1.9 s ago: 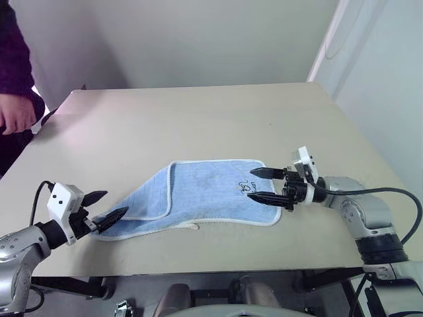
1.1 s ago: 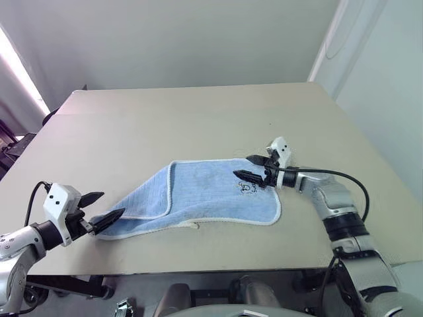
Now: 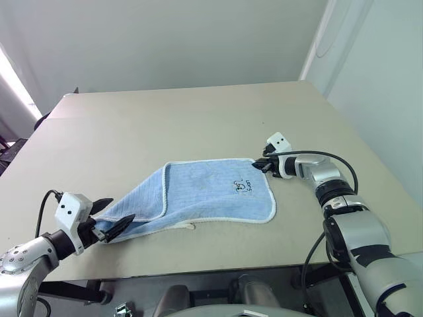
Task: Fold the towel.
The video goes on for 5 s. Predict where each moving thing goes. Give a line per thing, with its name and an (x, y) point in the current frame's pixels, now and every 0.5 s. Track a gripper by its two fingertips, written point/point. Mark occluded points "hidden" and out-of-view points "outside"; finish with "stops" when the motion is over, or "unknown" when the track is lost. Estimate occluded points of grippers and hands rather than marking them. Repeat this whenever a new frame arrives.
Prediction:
light blue towel: (191, 197) (190, 197) (188, 197) (188, 197) (186, 197) (188, 189) (188, 183) (184, 185) (184, 185) (184, 185) (183, 163)
left gripper: (114, 199)/(135, 215) (130, 196)/(150, 213) (146, 193)/(164, 212) (152, 204)/(161, 213) (136, 202)/(144, 207) (104, 158)/(112, 161) (96, 134)/(104, 136) (117, 163)/(124, 164) (125, 169)/(129, 171) (125, 169)/(128, 171) (113, 141)/(116, 142)
right gripper: (255, 160)/(252, 164) (253, 161)/(250, 164) (251, 162)/(249, 164) (252, 162)/(250, 164) (253, 161)/(250, 164) (258, 140)/(255, 142) (260, 126)/(256, 128) (256, 134)/(253, 136) (258, 138)/(255, 140) (260, 140)/(257, 141) (268, 123)/(264, 124)

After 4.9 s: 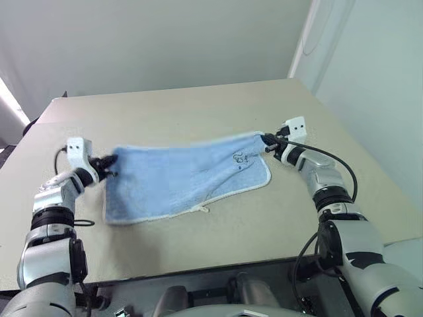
light blue towel: (181, 176) (190, 110) (194, 158) (193, 185) (190, 194) (185, 192) (183, 190) (182, 189) (181, 188) (178, 187) (176, 187)
left gripper: (116, 155)/(118, 157) (101, 86)/(105, 85) (111, 140)/(114, 142) (100, 189)/(103, 191) (97, 203)/(100, 205) (100, 195)/(103, 197) (108, 190)/(115, 195) (120, 185)/(130, 195) (131, 180)/(146, 195) (150, 188)/(163, 204) (150, 186)/(164, 202)
right gripper: (264, 135)/(260, 136) (284, 77)/(280, 77) (281, 124)/(278, 126) (289, 169)/(286, 171) (280, 175)/(277, 178) (259, 157)/(256, 159) (261, 162)/(257, 162) (265, 172)/(260, 168) (268, 182)/(262, 174) (258, 181)/(249, 167) (250, 173)/(243, 165)

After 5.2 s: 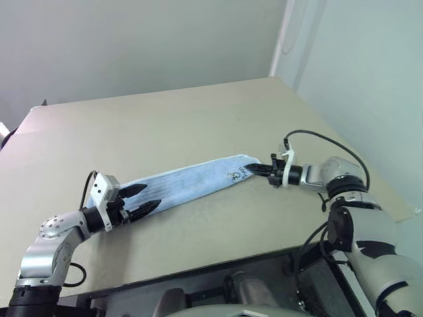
light blue towel: (176, 186) (185, 187) (186, 192) (184, 193) stops
left gripper: (148, 185)/(162, 200) (142, 186)/(156, 200) (137, 186)/(152, 199) (137, 190)/(153, 203) (137, 191)/(153, 203) (137, 192)/(153, 204) (135, 195)/(150, 208) (133, 197)/(148, 209) (128, 198)/(144, 210) (125, 203)/(139, 210) (131, 211)/(136, 208)
right gripper: (247, 169)/(244, 166) (239, 173)/(236, 173) (218, 182)/(215, 184) (196, 191)/(192, 193) (183, 178)/(181, 192) (200, 176)/(197, 186) (185, 182)/(182, 195) (181, 190)/(179, 201) (181, 193)/(179, 200) (180, 189)/(178, 199) (177, 172)/(174, 190)

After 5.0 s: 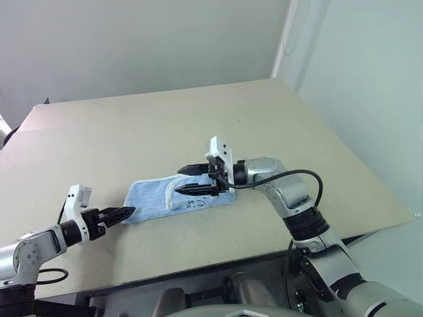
light blue towel: (182, 192) (186, 192) (186, 191) (183, 190) (180, 188) (194, 190) (202, 189) (200, 188) (202, 189) stops
left gripper: (131, 211)/(136, 208) (139, 212)/(144, 208) (143, 211)/(146, 209) (145, 197)/(148, 194) (147, 182)/(150, 180) (189, 189)/(192, 188) (210, 186)/(213, 185) (210, 181)/(215, 186) (210, 170)/(217, 182) (214, 176)/(221, 190) (202, 175)/(208, 192)
right gripper: (177, 172)/(174, 190) (186, 170)/(181, 187) (217, 178)/(214, 194) (226, 176)/(220, 195) (235, 174)/(227, 195) (240, 176)/(229, 195) (246, 176)/(234, 195) (247, 178)/(235, 195) (245, 180)/(233, 194) (243, 172)/(230, 183) (227, 190)/(215, 183)

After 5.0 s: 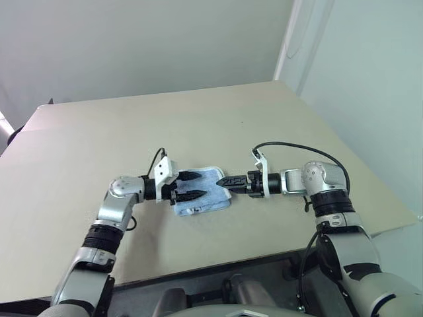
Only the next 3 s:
light blue towel: (201, 192) (198, 192) (196, 192) (213, 151) (219, 157) stops
left gripper: (202, 175)/(208, 192) (192, 174)/(198, 191) (182, 174)/(189, 190) (158, 162)/(167, 177) (139, 184)/(149, 197) (135, 184)/(145, 197) (130, 180)/(141, 192)
right gripper: (227, 190)/(215, 183) (219, 193)/(210, 188) (211, 196)/(204, 193) (225, 155)/(219, 152) (231, 165)/(226, 160) (237, 163)/(231, 170) (244, 158)/(239, 182)

